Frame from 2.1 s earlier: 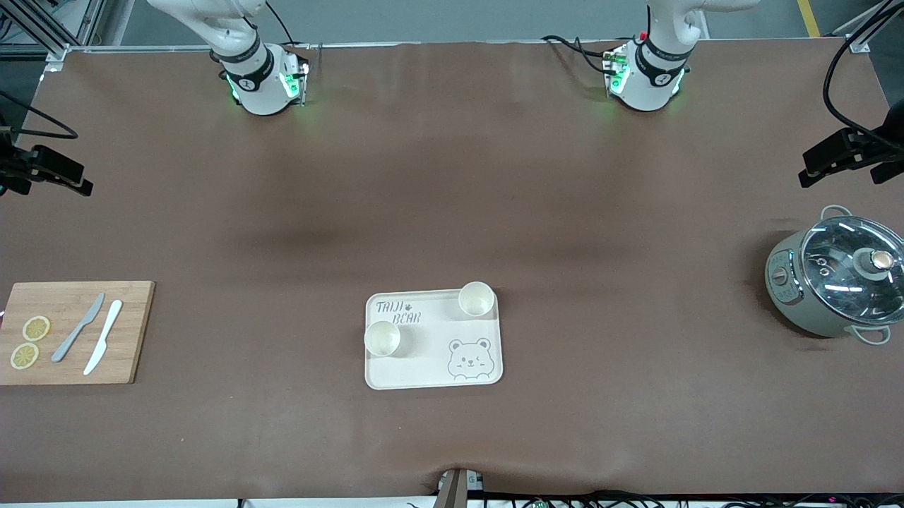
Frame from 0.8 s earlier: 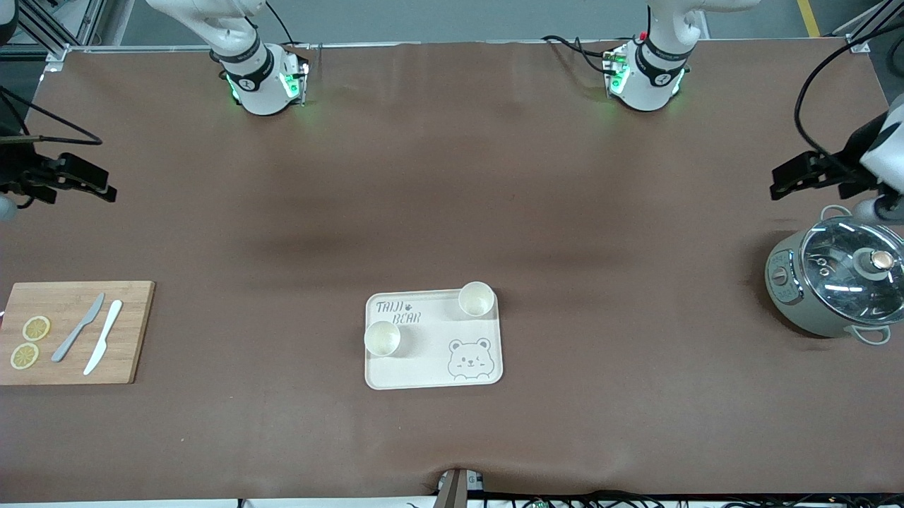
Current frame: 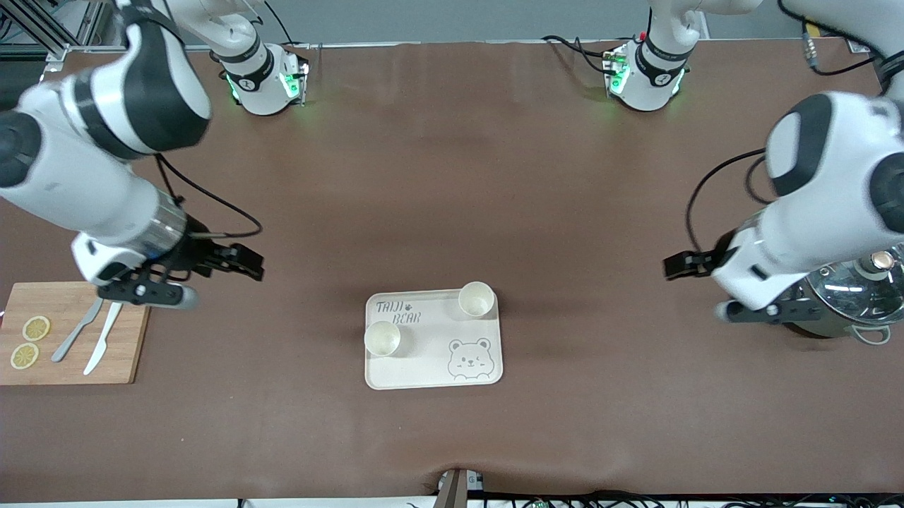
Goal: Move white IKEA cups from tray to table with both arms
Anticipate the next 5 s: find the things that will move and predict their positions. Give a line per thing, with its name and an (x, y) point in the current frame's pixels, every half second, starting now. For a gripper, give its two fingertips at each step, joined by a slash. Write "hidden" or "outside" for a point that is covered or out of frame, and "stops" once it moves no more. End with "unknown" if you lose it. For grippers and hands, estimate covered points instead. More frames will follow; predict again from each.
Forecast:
white cup: (383, 339) (383, 339) (383, 339) (383, 339) (383, 339) (383, 339) (383, 339) (383, 339) (375, 340) (357, 342) (296, 348)
white cup: (476, 299) (476, 299) (476, 299) (476, 299) (476, 299) (476, 299) (476, 299) (474, 301) (496, 308) (548, 317) (614, 326)
robot's left gripper: (669, 275)/(721, 274) (586, 292)/(633, 285) (516, 294)/(560, 286) (502, 308)/(542, 301) (478, 301)/(517, 293) (466, 300)/(504, 293) (473, 301)/(497, 297) (483, 300)/(484, 300) (501, 309)/(502, 309) (557, 316)/(558, 316) (631, 326)/(632, 326)
robot's right gripper: (213, 272)/(260, 275) (279, 301)/(323, 306) (316, 325)/(357, 328) (331, 334)/(370, 338) (336, 336)/(374, 340) (349, 335)/(386, 338) (350, 336)/(385, 340) (364, 340)/(375, 341) (369, 340)/(371, 340) (358, 341)/(359, 342) (274, 352)/(276, 352)

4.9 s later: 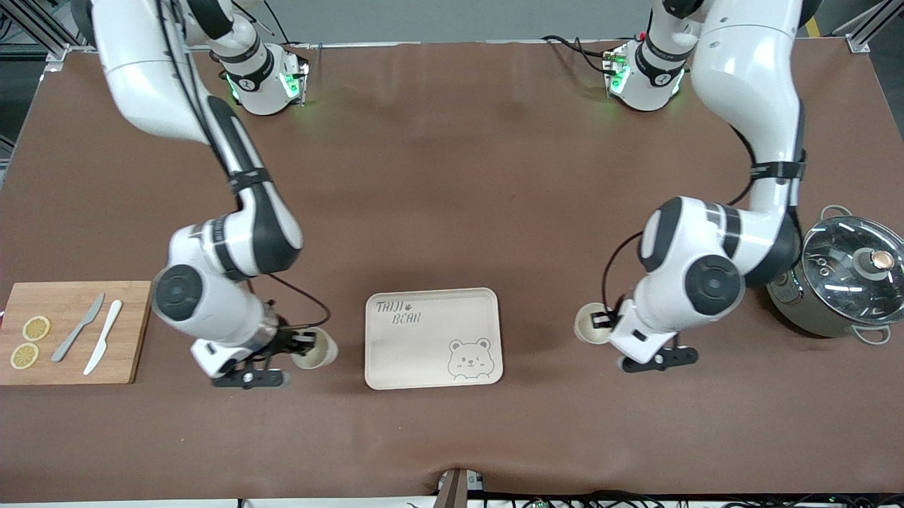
white cup: (316, 347) (246, 349) (202, 349) (208, 355) (213, 361) stops
white cup: (593, 323) (667, 332) (686, 336) stops
robot's left gripper: (610, 323)/(611, 323) (682, 332)/(683, 332) (700, 336)/(702, 336) (695, 338)/(697, 338) (685, 343)/(708, 340) (699, 352)/(741, 347) (732, 321)/(779, 316) (762, 260)/(815, 256) (787, 217)/(843, 213) (801, 183)/(860, 180) (801, 169)/(867, 169)
robot's right gripper: (300, 351)/(302, 351) (230, 355)/(232, 355) (188, 359)/(189, 358) (193, 367)/(195, 366) (202, 371)/(203, 370) (197, 375)/(211, 368) (179, 383)/(217, 363) (146, 371)/(188, 348) (74, 292)/(129, 275) outside/(65, 165) (24, 155)/(83, 152)

